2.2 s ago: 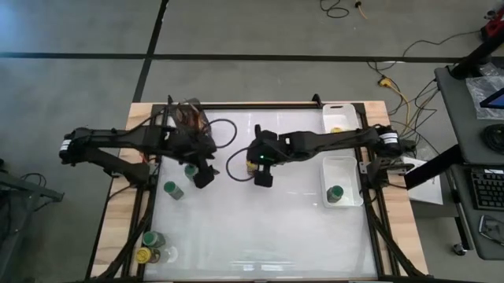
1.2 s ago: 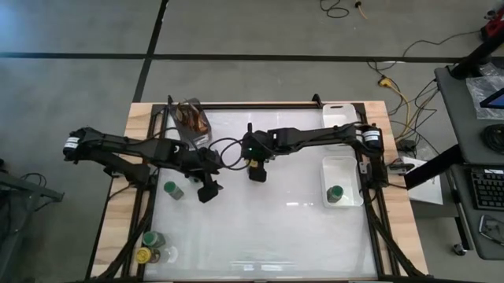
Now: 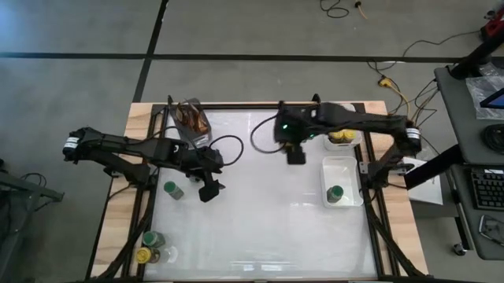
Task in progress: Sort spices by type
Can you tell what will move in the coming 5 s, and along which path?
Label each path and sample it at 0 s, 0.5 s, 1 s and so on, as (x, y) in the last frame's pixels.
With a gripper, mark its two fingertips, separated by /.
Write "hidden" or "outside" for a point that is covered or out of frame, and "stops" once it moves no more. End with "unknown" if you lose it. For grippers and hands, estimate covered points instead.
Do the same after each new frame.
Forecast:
yellow-lidded spice jar: (290, 147) hidden (332, 124) stops
robot's left gripper: (221, 174)/(224, 187) (225, 168)/(229, 181) (228, 165)/(233, 178) (231, 163)/(236, 175) (232, 161)/(237, 174) (232, 159)/(237, 172) (232, 158)/(237, 170) (232, 157)/(237, 169) (232, 156)/(237, 169) (231, 156)/(237, 169) (221, 146)/(226, 160)
robot's right gripper: (284, 148)/(283, 136) (319, 117)/(321, 106) (329, 122)/(331, 113) (330, 122)/(331, 113) (329, 126)/(330, 116) (329, 127)/(330, 116) (329, 124)/(332, 111) (327, 112)/(336, 107) (327, 117)/(334, 116) (328, 118)/(331, 118) (324, 112)/(330, 110)

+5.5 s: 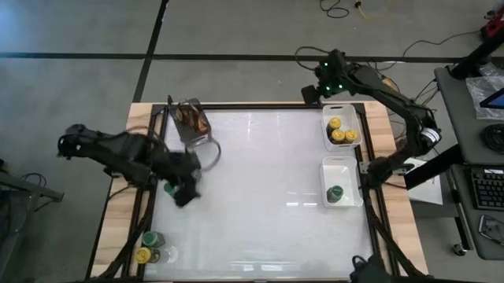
yellow-lidded spice jar: (147, 255) (147, 255) hidden hidden hidden hidden hidden hidden hidden (225, 192) (228, 191)
robot's left gripper: (196, 183)/(200, 196) (175, 221)/(182, 234) (144, 241)/(147, 258) (139, 245)/(144, 263) (138, 248)/(145, 265) (139, 248)/(145, 265) (142, 254)/(146, 266) (147, 266)/(151, 279) (193, 239)/(203, 247) (214, 198)/(225, 202) (228, 188)/(238, 193)
robot's right gripper: (306, 95)/(314, 91) (288, 101)/(295, 96) (280, 114)/(286, 107) (279, 116)/(286, 109) (279, 116)/(286, 109) (281, 118)/(288, 112) (281, 118)/(288, 112) (281, 119)/(287, 110) (292, 121)/(296, 111) (310, 141)/(311, 130) (317, 151)/(317, 140)

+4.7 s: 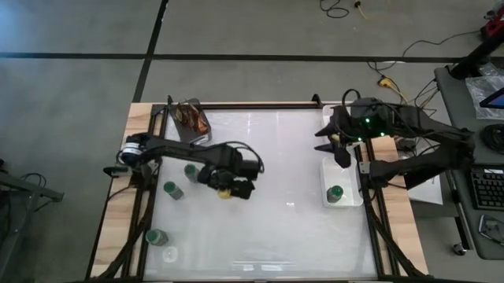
yellow-lidded spice jar: (225, 192) (231, 191) (234, 192) (237, 193) (237, 193) (238, 193) hidden hidden hidden (261, 184) (261, 184)
robot's left gripper: (219, 192)/(230, 196) (228, 190)/(238, 194) (231, 189)/(242, 195) (233, 187)/(245, 193) (234, 175)/(247, 184) (212, 179)/(224, 189) (229, 184)/(241, 193) (244, 180)/(256, 188) (248, 174)/(259, 184) (248, 164)/(258, 174) (222, 162)/(231, 170)
robot's right gripper: (315, 148)/(315, 136) (315, 151)/(314, 140) (311, 154)/(310, 142) (309, 154)/(308, 141) (309, 155)/(308, 140) (312, 156)/(311, 142) (314, 156)/(313, 143) (314, 156)/(313, 142) (312, 158)/(311, 144) (298, 161)/(298, 149) (271, 168)/(276, 152)

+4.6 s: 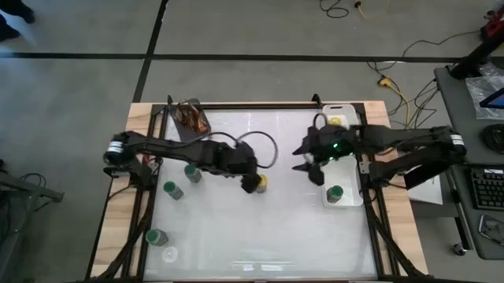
yellow-lidded spice jar: (261, 184) (261, 184) (261, 184) (261, 184) (261, 184) (261, 184) (261, 184) (261, 184) (261, 184) (262, 180) (275, 168)
robot's left gripper: (244, 162)/(253, 172) (221, 162)/(229, 170) (215, 163)/(224, 170) stops
robot's right gripper: (293, 167)/(293, 154) (265, 169)/(270, 153) (256, 174)/(259, 167) (253, 180)/(253, 180) (254, 181)/(254, 180) (254, 181)/(254, 181) (259, 177)/(259, 176) (261, 184)/(265, 171) (257, 185)/(265, 169) (258, 181)/(264, 170) (268, 172)/(271, 161)

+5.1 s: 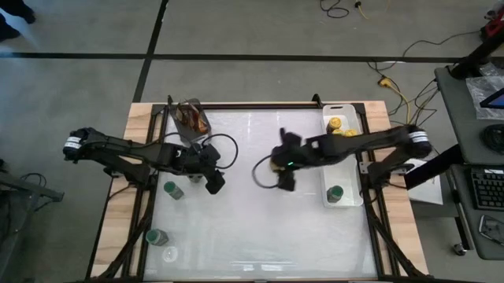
yellow-lidded spice jar: (278, 166) (323, 142) (351, 129) (351, 126) (352, 122) (351, 119) (347, 118) (341, 117) (338, 116) stops
robot's left gripper: (217, 164)/(223, 174) (217, 165)/(224, 175) (222, 164)/(229, 174) (232, 168)/(238, 178) (232, 177)/(236, 188) (232, 181)/(234, 192) (231, 181)/(233, 192) (231, 181)/(233, 193) (230, 181)/(231, 194) stops
robot's right gripper: (274, 169)/(276, 158) (331, 144)/(329, 131) (351, 132)/(351, 119) (348, 130)/(350, 119) (348, 120)/(353, 110) (347, 115)/(354, 106) (344, 115)/(352, 107) (341, 107)/(351, 102) (339, 105)/(350, 102) (334, 108)/(345, 106) (330, 110)/(341, 109)

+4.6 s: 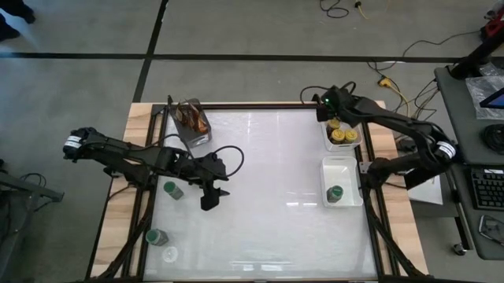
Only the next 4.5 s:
yellow-lidded spice jar: (335, 116) (334, 117) (334, 117) (334, 117) (334, 117) (335, 117) (335, 117) (336, 116) (339, 117) (346, 120)
robot's right gripper: (332, 109)/(343, 107) (329, 110)/(340, 109) (327, 111)/(338, 110) (327, 110)/(340, 110) (331, 105)/(345, 110) (332, 108)/(343, 118) (333, 107)/(340, 116) (333, 107)/(341, 114) (334, 113)/(344, 115) (341, 112)/(351, 115)

